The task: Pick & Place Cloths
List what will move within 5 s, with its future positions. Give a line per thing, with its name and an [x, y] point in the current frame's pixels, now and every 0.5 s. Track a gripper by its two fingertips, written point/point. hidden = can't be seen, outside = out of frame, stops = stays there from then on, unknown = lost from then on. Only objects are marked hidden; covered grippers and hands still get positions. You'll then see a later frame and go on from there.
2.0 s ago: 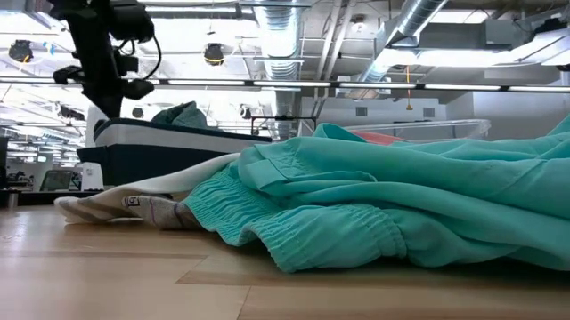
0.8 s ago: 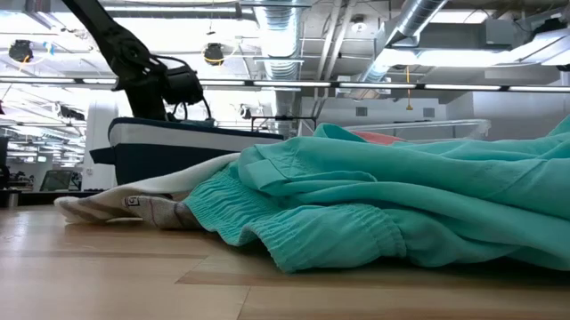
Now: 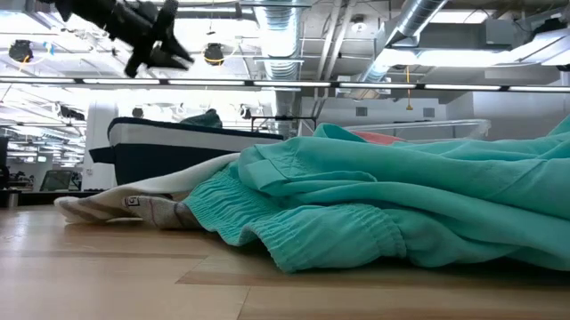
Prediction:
gray and pink sock: [367, 148] [367, 148] [367, 148] [367, 148] [367, 148] [367, 148] [368, 148] [362, 141] [328, 87] [299, 32] [301, 13]
gray and pink sock: hidden hidden hidden hidden hidden hidden hidden hidden hidden [298, 87] [294, 68]
robot's left gripper: [190, 69]/[194, 64] [230, 122]/[230, 122] [206, 173]/[207, 173] [208, 70]/[215, 60] outside outside outside outside outside outside [241, 5]/outside
robot's right gripper: outside outside outside outside [370, 49]/[388, 63] [332, 132]/[365, 146] [317, 174]/[350, 182] [313, 154]/[316, 155] [278, 64]/[280, 65] outside outside

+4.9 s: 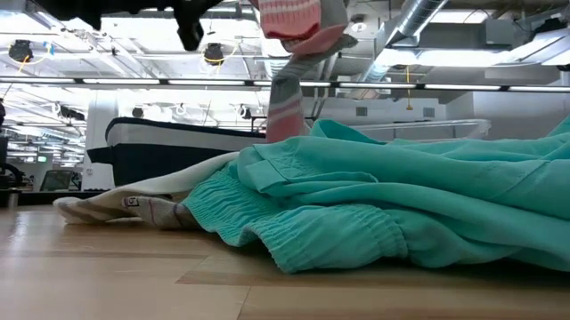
gray and pink sock: [303, 12] [292, 8] [287, 7] [278, 9] [290, 15] [325, 33] [312, 82] [299, 131] [291, 152] [286, 107] hidden
gray and pink sock: [296, 69] [288, 64] [282, 61] [281, 65] [281, 68] hidden hidden hidden hidden hidden hidden
robot's left gripper: outside [250, 12]/outside [255, 20]/outside [263, 10]/[263, 8] outside outside [221, 10]/[221, 2] [267, 100]/[268, 95] [255, 158]/[255, 161] [268, 78]/[268, 78] outside

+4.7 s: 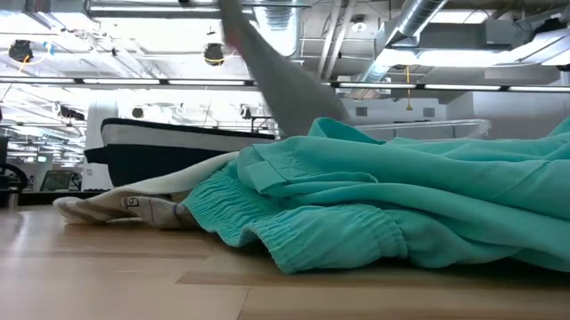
gray and pink sock: [285, 84] hidden [71, 9] hidden hidden hidden hidden hidden hidden hidden hidden
gray and pink sock: hidden hidden hidden hidden hidden hidden hidden hidden [296, 67] [352, 21] [288, 16]
robot's left gripper: outside outside outside outside outside outside outside outside [92, 7]/outside outside outside
robot's right gripper: outside outside outside outside outside [291, 92]/[305, 97] [263, 155]/[276, 158] [277, 162]/[278, 162] outside outside outside

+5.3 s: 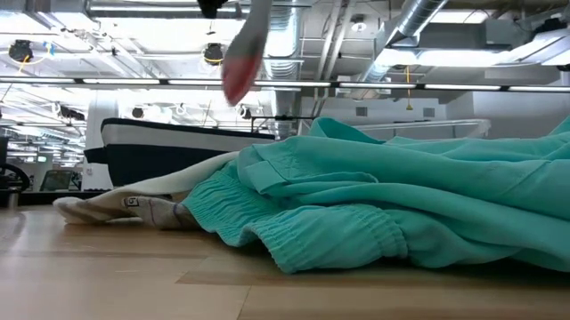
gray and pink sock: [254, 13] [258, 37] hidden hidden [7, 133] [5, 141] [1, 150] hidden hidden hidden hidden
robot's right gripper: outside outside outside outside outside outside outside outside outside outside [312, 12]/[314, 20]

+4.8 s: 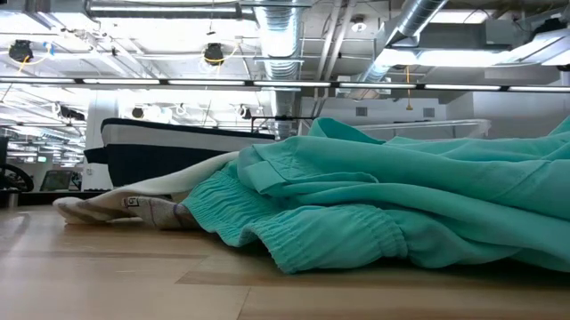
turquoise garment: [396, 199] [396, 199] [387, 198] [382, 183] [378, 167] [374, 151] [374, 150] [374, 149] [361, 187] stops
cream white sock: [163, 187] [163, 187] [151, 196] [190, 133] [229, 70] [267, 7] [267, 6] [269, 7] [310, 28] hidden hidden
gray sock with thin stripes: [183, 212] [183, 212] [175, 214] [164, 212] [153, 210] [142, 208] stops
robot's right gripper: outside [221, 81]/[225, 92] [200, 200]/[207, 193] [202, 143]/[202, 143] outside outside outside outside outside outside outside

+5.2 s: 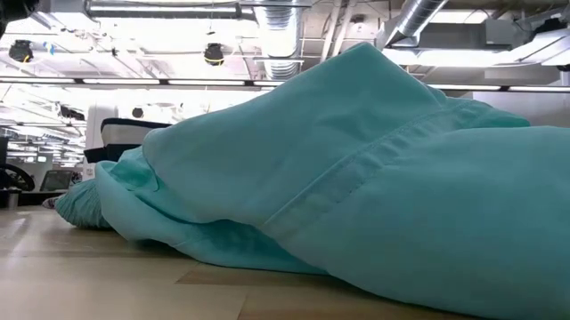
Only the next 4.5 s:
robot's right gripper: outside outside outside outside outside outside outside outside outside [263, 177]/[263, 175]

